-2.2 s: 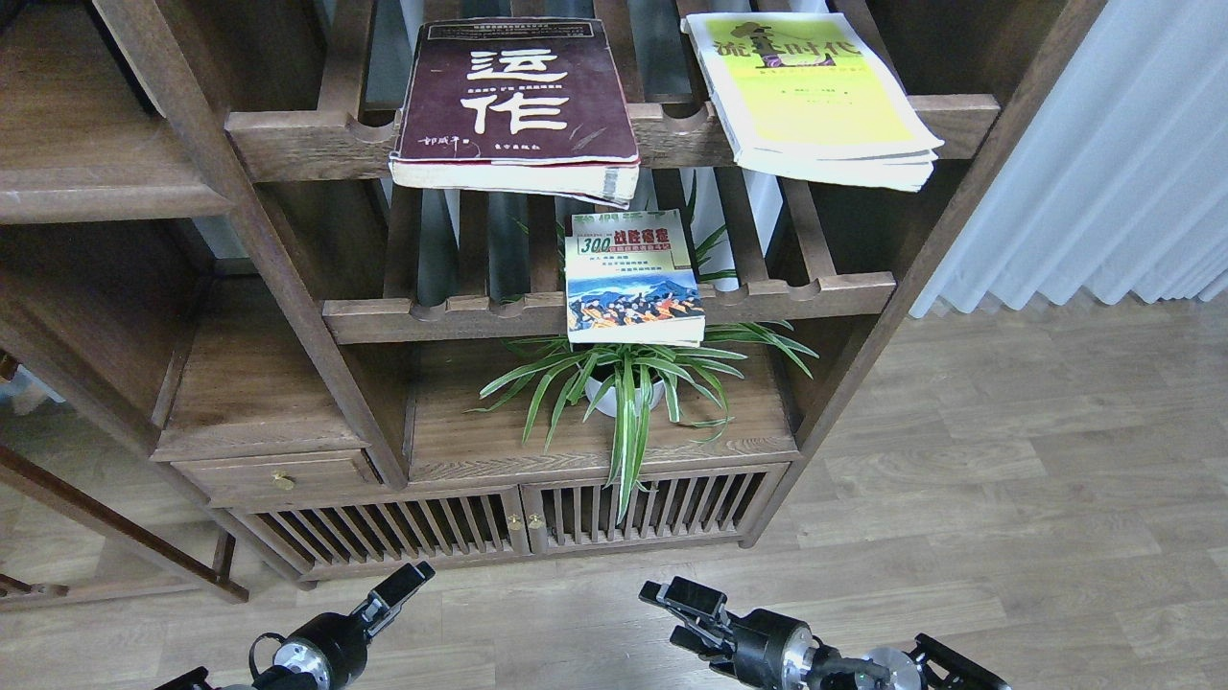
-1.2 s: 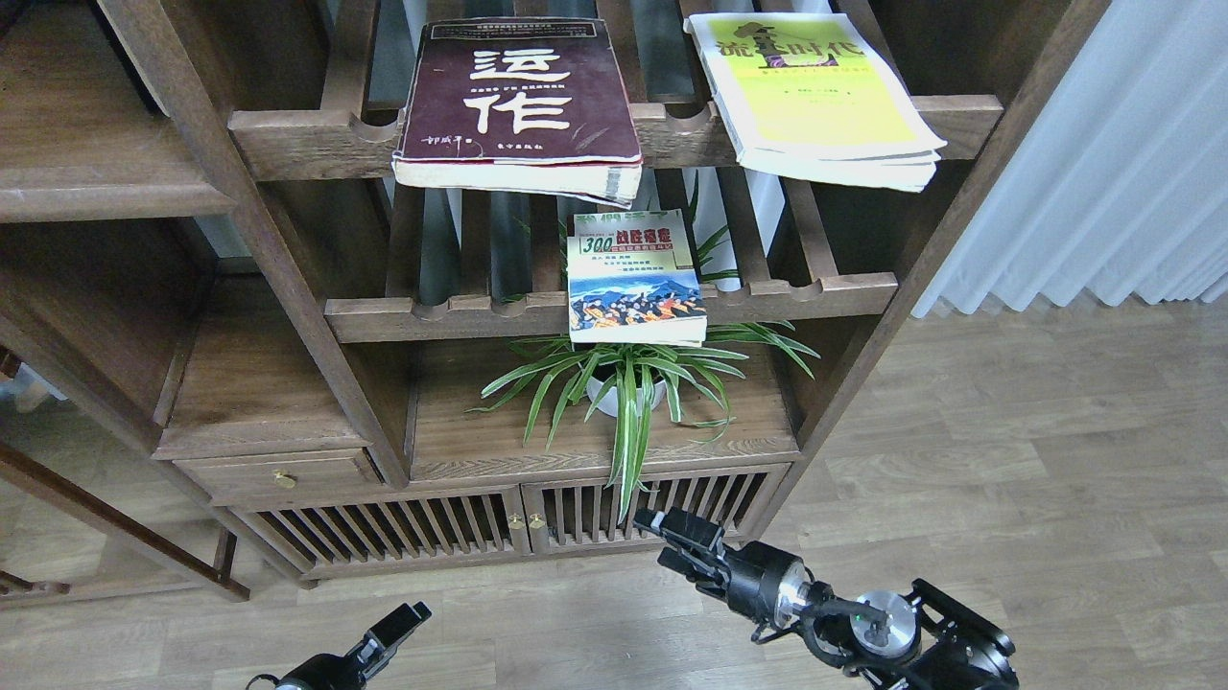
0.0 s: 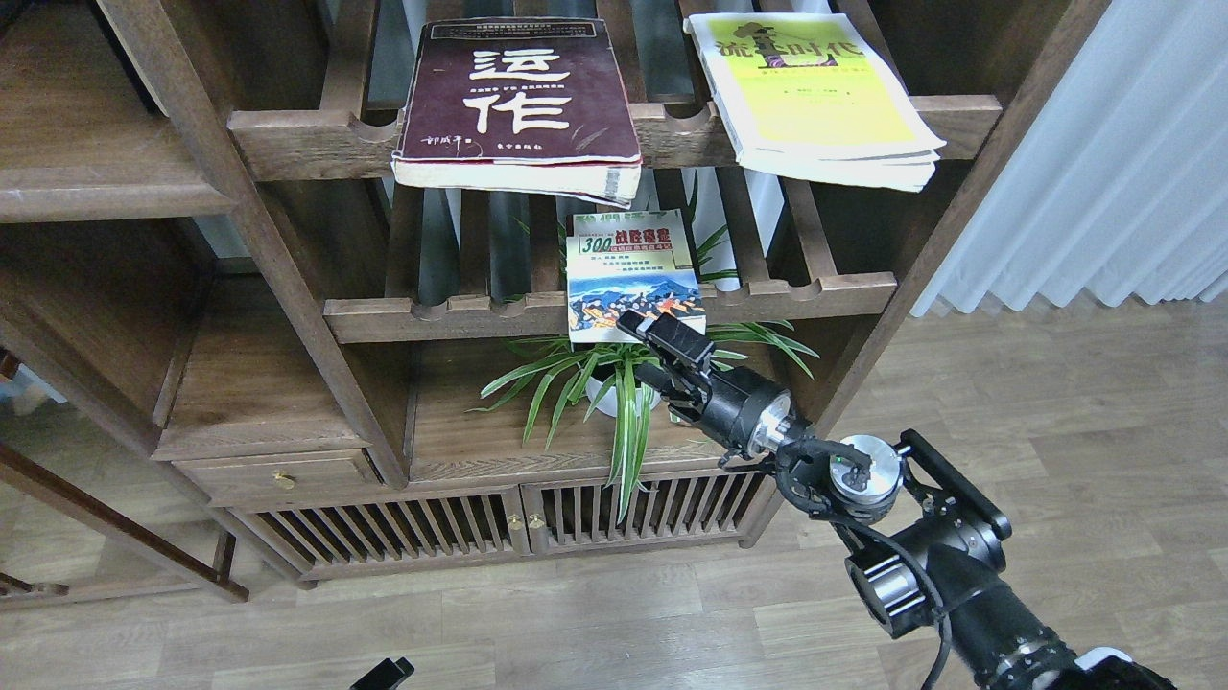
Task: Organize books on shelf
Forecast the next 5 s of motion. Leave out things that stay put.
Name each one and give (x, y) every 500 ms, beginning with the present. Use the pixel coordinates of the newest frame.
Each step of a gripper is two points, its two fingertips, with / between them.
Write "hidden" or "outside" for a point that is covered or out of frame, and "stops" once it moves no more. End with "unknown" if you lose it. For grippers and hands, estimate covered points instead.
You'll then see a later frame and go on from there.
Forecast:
small book with red title and mountain photo: (633, 278) (633, 278) (633, 278) (628, 261) (636, 264) (687, 370) (641, 429) (619, 437) (611, 439) stops
robot's left gripper: (375, 671)/outside (372, 678)/outside (369, 675)/outside (359, 676)/outside (358, 662)/outside (399, 608)/(452, 658) (449, 470)/(511, 510) (497, 448)/(560, 491) (544, 411)/(606, 459) (555, 405)/(608, 448) (601, 445)/(604, 448)
robot's right gripper: (661, 319)/(609, 374) (683, 304)/(630, 356) (658, 302)/(626, 335) (621, 312)/(619, 315) (610, 300)/(608, 302) (682, 431)/(680, 433) (629, 478)/(627, 480) (602, 491)/(600, 493) stops

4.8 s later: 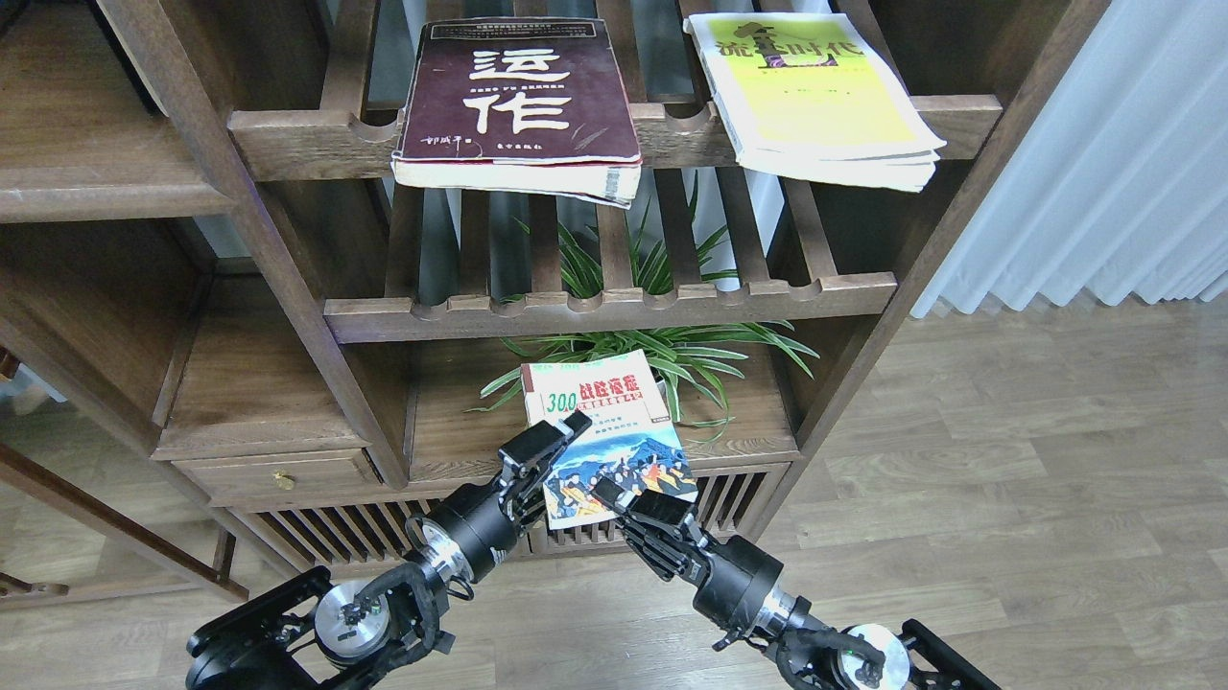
small book with red title and mountain photo: (606, 439) (598, 442) (571, 457) (400, 489) (188, 485) (15, 314) (4, 125) hidden (4, 96) (14, 61) (26, 22)
robot's left gripper: (594, 428)/(611, 443) (599, 448)/(600, 448) (587, 460)/(587, 460) (420, 522)/(420, 522) (196, 492)/(196, 493) outside outside outside outside outside outside
robot's right gripper: (596, 491)/(594, 494) (601, 488)/(590, 501) (642, 474)/(592, 537) (661, 499)/(612, 558) (670, 492)/(623, 550) (671, 491)/(626, 548) (672, 488)/(626, 545) (672, 489)/(626, 547) (673, 495)/(627, 552) (674, 501)/(628, 559) (676, 505)/(630, 562)

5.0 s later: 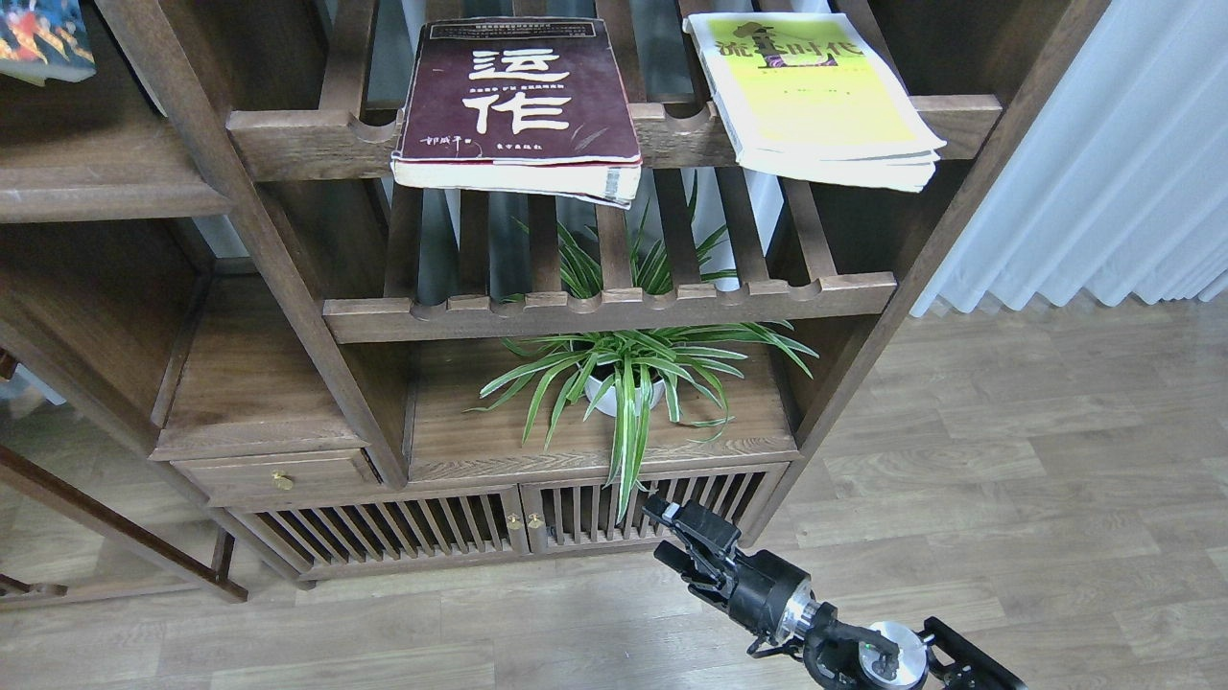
small book with red title and mountain photo: (27, 19) (50, 67) (65, 86) stops
robot's left gripper: outside outside outside outside outside (27, 323)/(45, 421) (300, 552)/(317, 634) (328, 632)/outside (293, 671)/outside outside outside
robot's right gripper: (676, 505)/(630, 562) (677, 510)/(631, 566) (676, 509)/(630, 566) (682, 512)/(635, 568) (682, 509)/(635, 564) (681, 503)/(635, 559) (700, 406)/(648, 456) (819, 256)/(749, 296) (896, 229)/(816, 273) (898, 176)/(817, 223) (886, 116)/(803, 169)

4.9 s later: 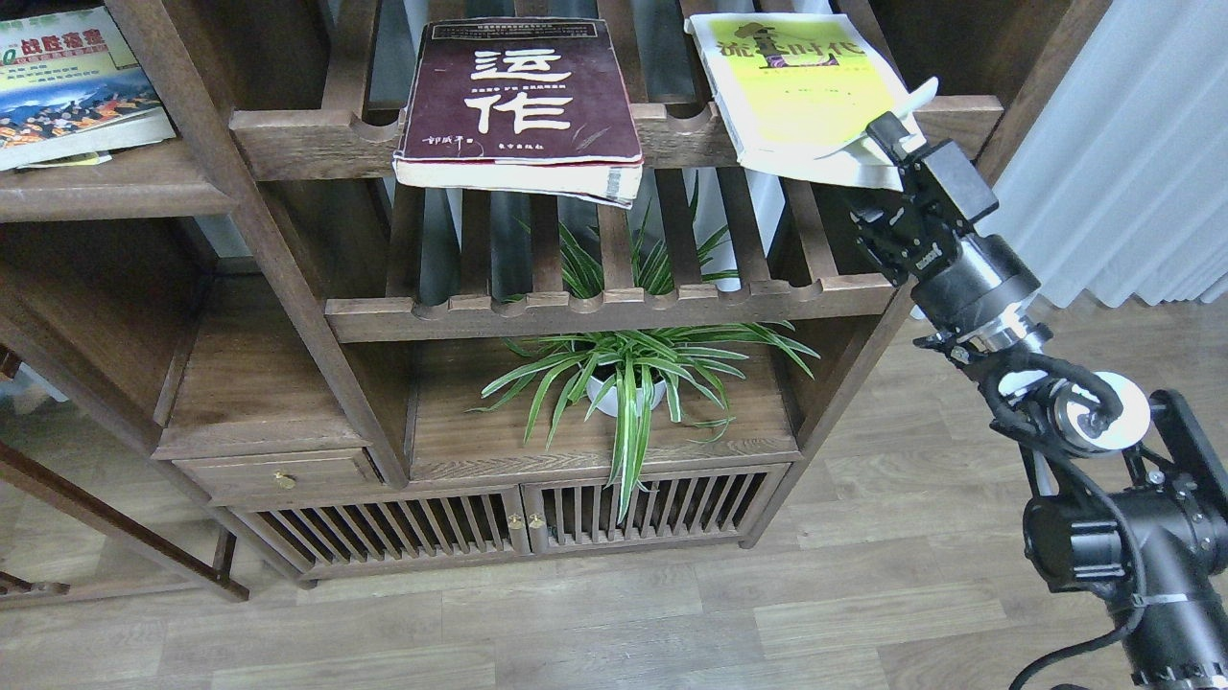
yellow-green book with white border: (812, 98) (812, 98) (812, 98) (802, 94) (802, 94) (820, 87) (927, 172) (819, 315) (709, 369) (666, 387) (646, 397)
robot's left gripper: outside outside outside outside outside outside outside (403, 547)/(451, 603) (452, 442)/(515, 491) (546, 433)/(611, 493) (577, 404)/(645, 458)
robot's right gripper: (889, 123)/(806, 175) (932, 98)/(844, 145) (962, 102)/(872, 147) (904, 101)/(823, 150) (875, 97)/(849, 114) (883, 88)/(881, 89) (987, 266)/(986, 266) (867, 383)/(866, 383) (768, 383)/(768, 383) (722, 392)/(722, 393) (697, 401)/(697, 401)

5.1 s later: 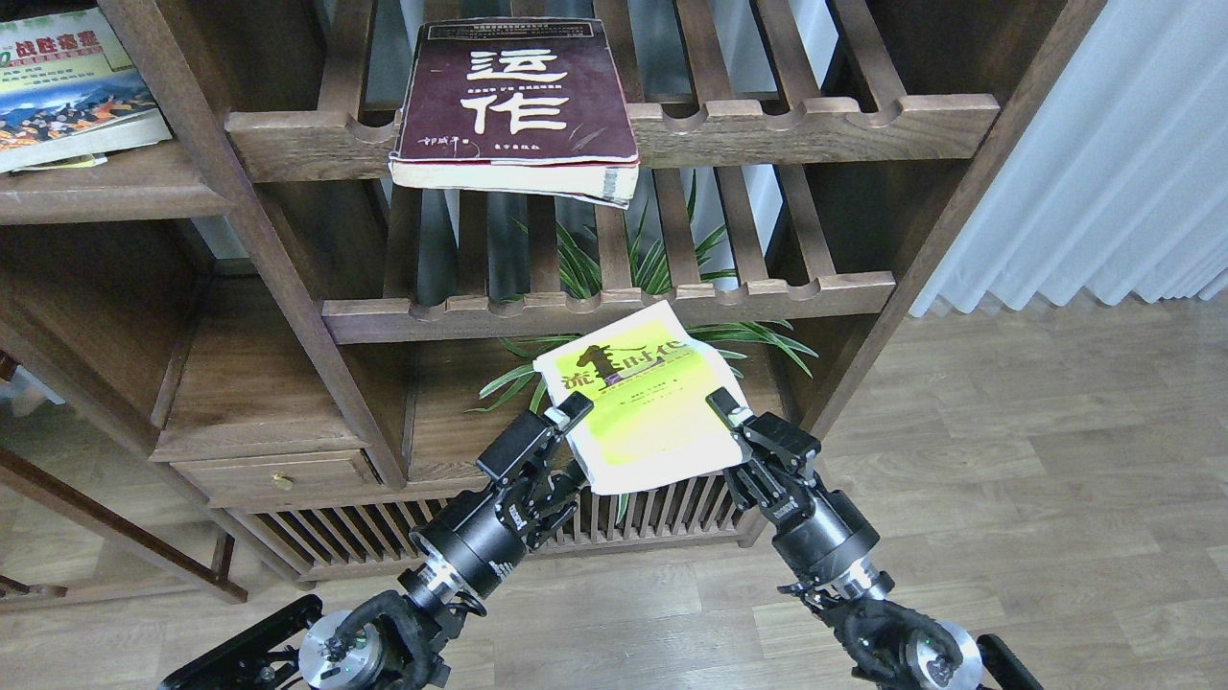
yellow-green book with white border: (643, 399) (623, 415) (625, 392) (615, 382) (568, 420) (322, 469) (105, 357) (8, 222) hidden hidden hidden
robot's left gripper: (570, 403)/(638, 456) (558, 368)/(627, 416) (594, 353)/(625, 375) (591, 344)/(591, 344) (545, 370)/(545, 370) (353, 449)/(354, 450) (95, 314)/(96, 315) outside outside outside outside
robot's right gripper: (695, 402)/(695, 402) (678, 411)/(677, 411) (666, 423)/(665, 423) (658, 429)/(651, 435) (667, 450)/(609, 517) (665, 477)/(612, 542) (669, 475)/(618, 538) (672, 472)/(621, 534) (672, 476)/(621, 538) (672, 493)/(620, 555) (673, 502)/(621, 564)

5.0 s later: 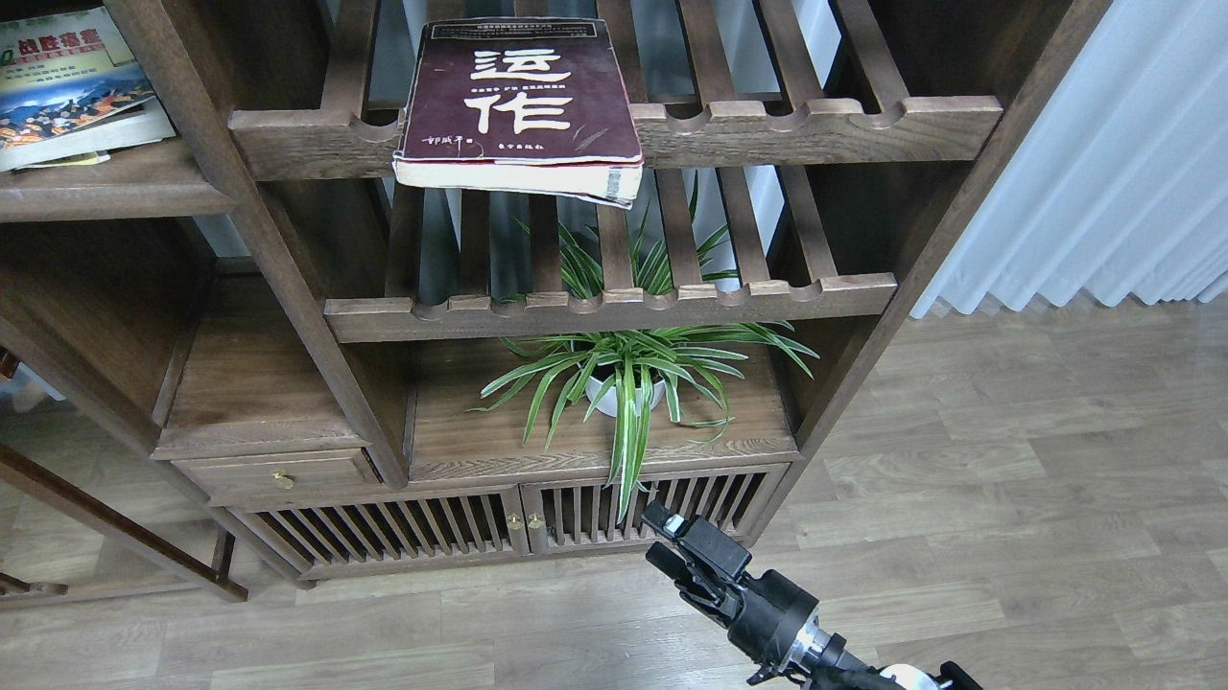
yellow-green book with white border: hidden (6, 23) (10, 27) (13, 83) (20, 91) stops
robot's left gripper: outside outside outside outside outside outside outside outside (63, 425)/(73, 524) (260, 505)/(290, 583) (323, 514)/(366, 578)
robot's right gripper: (673, 502)/(621, 564) (673, 502)/(621, 564) (676, 508)/(624, 570) (676, 513)/(624, 574) (676, 517)/(624, 579) (677, 520)/(625, 582) (680, 518)/(628, 578) (684, 515)/(631, 575) (682, 467)/(627, 527) (665, 389)/(608, 454) (659, 256)/(595, 326)

